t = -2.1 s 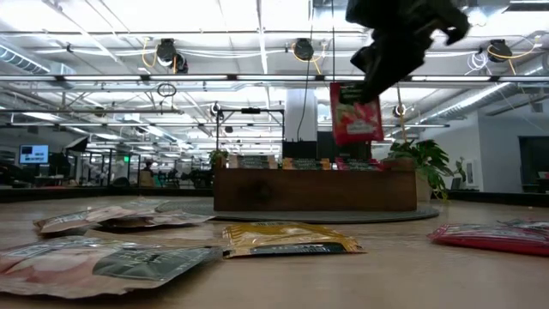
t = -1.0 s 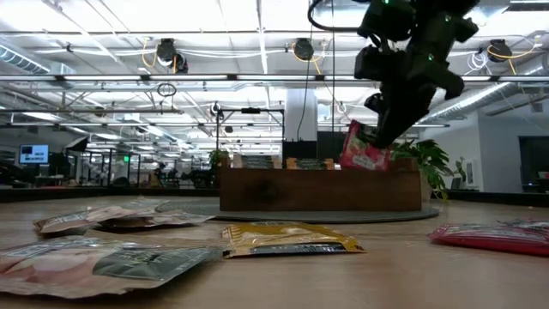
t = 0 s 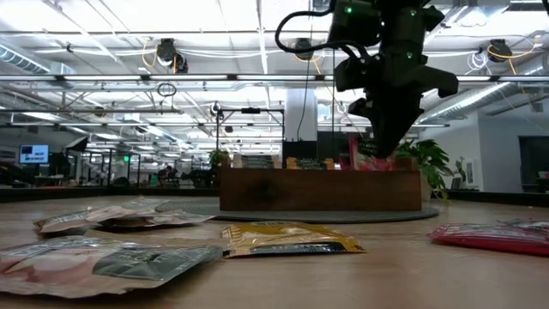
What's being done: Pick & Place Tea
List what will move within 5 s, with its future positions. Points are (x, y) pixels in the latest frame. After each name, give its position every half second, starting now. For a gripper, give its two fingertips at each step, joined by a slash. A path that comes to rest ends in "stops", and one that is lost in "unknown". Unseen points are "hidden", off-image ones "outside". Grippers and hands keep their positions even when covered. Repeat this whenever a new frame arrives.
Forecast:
red tea packet: (372, 163) (371, 176) (370, 181) (370, 182) (370, 182) (370, 182) (370, 182) (370, 182) hidden (370, 182) hidden
beige tea packet: (90, 267) (90, 267) (90, 267) (90, 267) (90, 267) (95, 263) (94, 251) (91, 237) stops
beige tea packet: (88, 220) (88, 220) (88, 220) (88, 220) (88, 220) (88, 220) (80, 219) (67, 219) stops
robot's left gripper: outside outside outside outside (184, 44)/(179, 28) (101, 260)/(94, 265) (85, 302)/(84, 307) (112, 232)/(110, 236) (228, 198)/(224, 204) (249, 224)/(246, 230) (228, 226)/(216, 250)
robot's right gripper: (377, 162)/(377, 162) (366, 164)/(363, 164) (356, 126)/(352, 124) (431, 96)/(409, 102) (453, 97)/(449, 98) (462, 103)/(460, 103) (454, 140)/(454, 140) (444, 138)/(444, 138) (353, 183)/(353, 183) (354, 220)/(343, 214) (371, 245)/(340, 219)

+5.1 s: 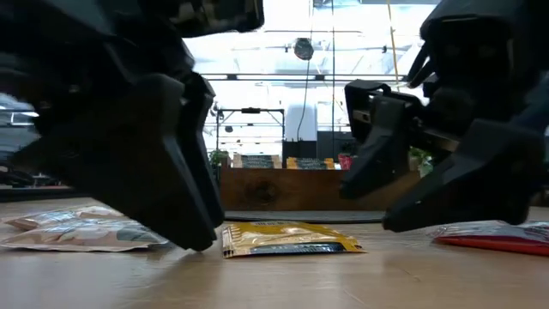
yellow tea packet: (290, 239) (302, 238) (316, 229) (316, 222) (360, 194) (403, 42) (438, 22) (426, 27) (407, 34) (398, 41) (383, 54)
red tea packet: (498, 239) (496, 239) (482, 243) stops
robot's left gripper: (218, 233)/(207, 256) (242, 234)/(236, 253) (271, 272)/(273, 296) (246, 277)/(245, 302) (231, 237)/(226, 258) outside outside (368, 8)/outside (384, 5)/outside (380, 10)/(381, 9) (362, 33)/(363, 33)
robot's right gripper: (365, 246)/(335, 218) (371, 280)/(339, 253) outside/(343, 302) (360, 288)/(354, 281) (380, 192)/(380, 192) outside outside outside outside (425, 7)/(422, 9) outside

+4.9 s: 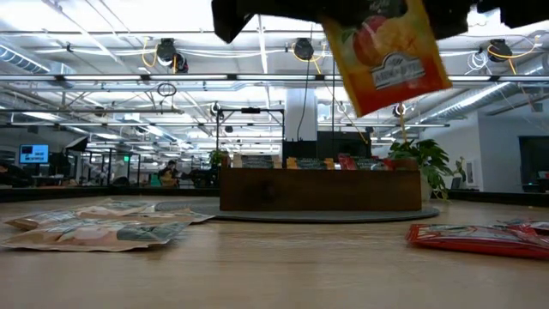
yellow tea packet: (385, 52) (375, 63) (373, 68) (382, 63) (371, 43) (335, 92) (316, 146) (316, 158) (314, 174) (312, 181) (312, 181)
robot's left gripper: (370, 19)/(370, 19) (362, 41)/(362, 41) (358, 45)/(358, 45) (342, 26)/(355, 6) (248, 12)/outside (218, 128)/(220, 128) (224, 128)/(225, 129) (224, 128)/(224, 128) (223, 128)/(225, 128) (222, 128)/(224, 129) (123, 210)/(122, 210)
robot's right gripper: outside/(396, 5) (388, 7)/(354, 31) (373, 35)/(364, 41) (391, 21)/(391, 22) (373, 20)/(373, 20) (333, 81)/(333, 81) (311, 138)/(311, 138) (309, 154)/(309, 154) (309, 153)/(308, 155) (316, 92)/(312, 98) (418, 73)/(415, 74)

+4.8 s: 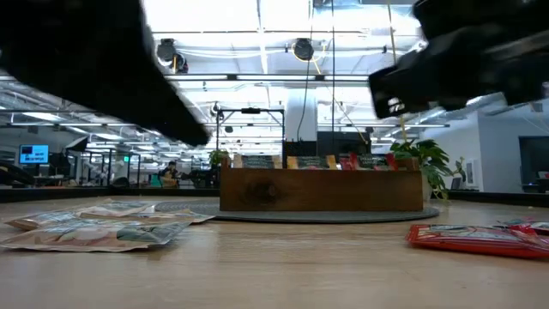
beige tea packet: (94, 236) (92, 236) (100, 235) (146, 230) (192, 221) (226, 215) (246, 218) (238, 226) (257, 226) (285, 223) (297, 215)
robot's left gripper: (217, 139)/(217, 139) (42, 241)/(41, 241) outside (58, 246)/(56, 248) (111, 255)/(110, 255) (112, 257)/(111, 258) (168, 155)/(167, 154) (241, 195)/(241, 195) (211, 254)/(211, 255) (229, 262)/(229, 262) (256, 250)/(257, 251)
robot's right gripper: (370, 90)/(368, 91) (402, 94)/(402, 94) (264, 168)/(263, 169) (240, 202)/(236, 215) (279, 274)/(278, 282) (276, 237)/(278, 244) (278, 219)/(277, 227) (285, 136)/(277, 152) (313, 219)/(309, 223) (322, 218)/(316, 229) (329, 231)/(325, 233)

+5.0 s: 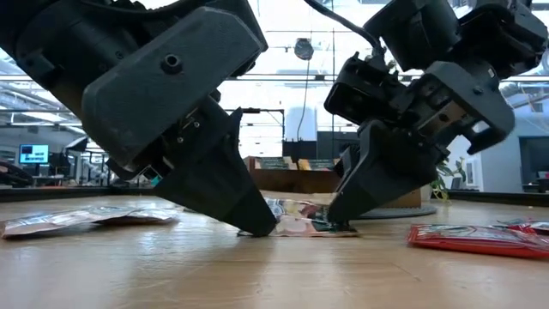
beige tea packet: (297, 215) (354, 133) (399, 74) (375, 119) (359, 110) (348, 96) (335, 78) (347, 41) (367, 0) (372, 9) (376, 20)
robot's left gripper: (256, 250)/(257, 251) (305, 132)/(310, 131) outside (330, 87)/(372, 57) (320, 113)/(356, 100) (330, 118)/(357, 109) (336, 102)/(340, 101) (335, 52)/(337, 50) (371, 8)/(375, 6) (372, 20)/(377, 18) (374, 36)/(381, 33)
robot's right gripper: (329, 231)/(325, 233) (346, 163)/(345, 163) (424, 86)/(423, 86) (399, 95)/(399, 95) (380, 100)/(380, 100) (378, 82)/(378, 82) (367, 30)/(360, 32) outside outside/(421, 7) (414, 9)/(389, 36) (399, 14)/(384, 28)

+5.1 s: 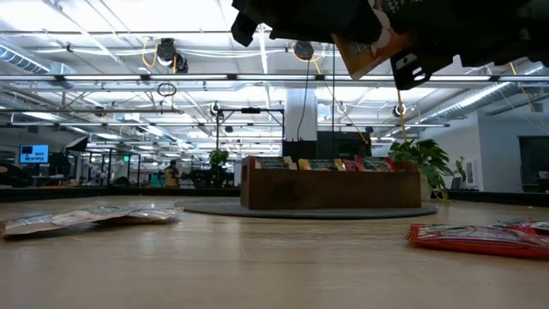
beige tea packet: (377, 22) (356, 49) (335, 75) (299, 119) (278, 143) (282, 154) (281, 169) (280, 178) stops
robot's left gripper: (374, 38)/(380, 35) (365, 2)/outside (270, 36)/outside (213, 174)/(157, 216) (74, 153)/outside (101, 155)/(7, 205) (102, 154)/(10, 204) (100, 154)/(10, 203) (184, 170)/(188, 178) (225, 113)/(226, 113) (214, 134)/(215, 135)
robot's right gripper: (391, 22)/(383, 29) (391, 41)/(391, 42) (372, 70)/(372, 70) (300, 115)/(300, 115) (282, 141)/(282, 141) (281, 144)/(281, 144) (283, 157)/(282, 157) (289, 140)/(286, 141) (358, 128)/(356, 127) (381, 112)/(381, 112) (401, 151)/(401, 151)

